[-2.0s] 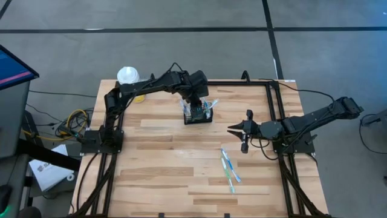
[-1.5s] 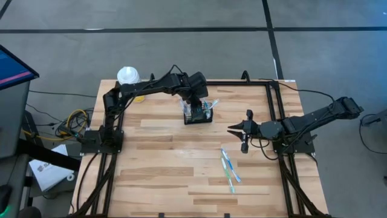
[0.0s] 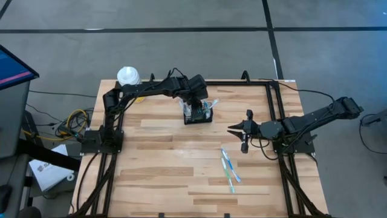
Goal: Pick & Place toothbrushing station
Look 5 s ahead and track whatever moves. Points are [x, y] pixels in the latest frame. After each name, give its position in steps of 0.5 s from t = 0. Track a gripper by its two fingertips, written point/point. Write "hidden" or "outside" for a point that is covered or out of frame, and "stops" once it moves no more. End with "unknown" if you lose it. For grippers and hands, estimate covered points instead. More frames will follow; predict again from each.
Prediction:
robot's left gripper: [200, 104]/[201, 107] [201, 104]/[202, 107] [201, 104]/[202, 107] [201, 103]/[202, 108] [201, 100]/[202, 105] [197, 102]/[198, 107] [183, 118]/[183, 123] [181, 132]/[181, 137] [182, 140]/[181, 145] [186, 143]/[186, 148] [188, 147]/[187, 152]
robot's right gripper: [227, 131]/[228, 128] [227, 130]/[228, 128] [227, 131]/[228, 128] [227, 130]/[228, 128] [227, 130]/[228, 128] [227, 131]/[228, 128] [226, 132]/[226, 129] [223, 147]/[223, 145] [235, 168]/[235, 167] [238, 177]/[239, 175] [235, 176]/[236, 174]

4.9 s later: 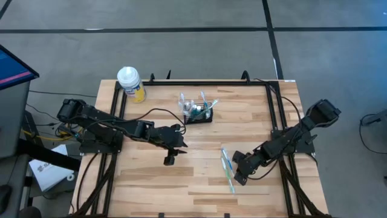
blue toothbrush: [230, 165] [229, 163] [227, 165] [224, 166] [215, 170] [212, 172] [212, 172] [212, 172] [212, 173] [212, 173] [208, 172]
robot's left gripper: [187, 147]/[187, 152] [188, 146]/[188, 152] [189, 146]/[188, 152] [190, 146]/[189, 152] [191, 156]/[189, 162] stops
robot's right gripper: [236, 176]/[237, 175] [233, 176]/[234, 174] [234, 174]/[234, 174] [226, 174]/[226, 174] [214, 164]/[214, 164] [215, 167]/[215, 167] [219, 183]/[220, 180] [218, 179]/[220, 173] [219, 180]/[220, 174] [218, 180]/[219, 177] [219, 178]/[219, 178]

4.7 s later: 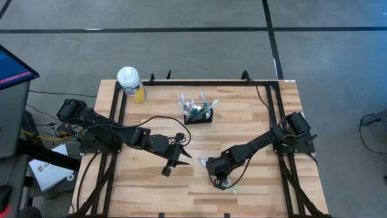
blue toothbrush: [212, 173] [205, 171] [199, 170] [194, 167] [192, 166] [189, 164] [186, 162] [186, 161] [185, 161] stops
robot's left gripper: [192, 158]/[190, 164] [192, 159]/[190, 164] [191, 159]/[189, 165] [190, 163]/[188, 168] [189, 160]/[187, 168] [187, 157]/[184, 166] [186, 152]/[184, 159] [184, 158]/[184, 159] stops
robot's right gripper: [219, 179]/[219, 178] [215, 179]/[215, 179] [207, 174]/[207, 174] [198, 170]/[198, 170] [194, 166]/[194, 166] [188, 162]/[188, 162] [185, 161]/[185, 161] [185, 159]/[185, 159] [190, 157]/[189, 154] [198, 149]/[197, 145] [203, 149]/[202, 145]

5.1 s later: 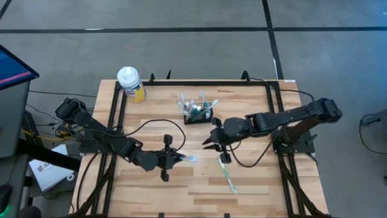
blue toothbrush: [184, 158] [187, 153] [189, 149] [192, 145] [192, 144] [193, 141] [194, 139] [194, 136] [195, 130] [203, 116] [209, 104]
robot's left gripper: [186, 156]/[186, 156] [191, 151]/[191, 152] [193, 146]/[193, 146] [194, 144]/[194, 144] [194, 143]/[194, 144] [196, 139]/[196, 140] [197, 137]/[197, 138] [194, 133]/[195, 137] [191, 136]/[192, 141] stops
robot's right gripper: [203, 148]/[203, 145] [200, 149]/[199, 145] [197, 149]/[196, 145] [196, 148]/[195, 144] [195, 146]/[194, 142] [195, 145]/[194, 141] [194, 140]/[194, 140] [193, 138]/[193, 138] [194, 129]/[194, 129] [204, 116]/[204, 116] [208, 101]/[208, 101]

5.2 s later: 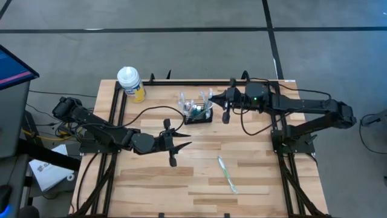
robot's right gripper: [209, 98]/[209, 98] [210, 95]/[210, 95] [212, 95]/[212, 95] [214, 94]/[214, 94] [215, 96]/[215, 96] [209, 100]/[209, 100] [208, 101]/[208, 100] [208, 103]/[210, 100] [211, 101]/[213, 97] [216, 106]/[218, 101] [219, 134]/[218, 130]

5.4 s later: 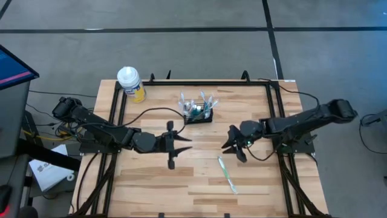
green toothbrush: [227, 175] [227, 175] [227, 175] [226, 175] [226, 175] [224, 175] [218, 177] [211, 178] [210, 181] [210, 184] [210, 184]
robot's left gripper: [192, 140]/[193, 146] [193, 143]/[193, 149] [193, 143]/[193, 149] [193, 143]/[193, 149] [193, 143]/[193, 149] [193, 143]/[193, 149] [192, 144]/[192, 149] [189, 155]/[188, 160] [187, 161]/[186, 166] stops
robot's right gripper: [223, 153]/[222, 149] [232, 168]/[232, 164] [235, 179]/[236, 176] [232, 186]/[234, 183] [231, 186]/[233, 184] [230, 185]/[230, 185] [222, 185]/[222, 185] [214, 180]/[214, 180] [208, 174]/[208, 174] [218, 187]/[218, 187] [220, 193]/[220, 190]

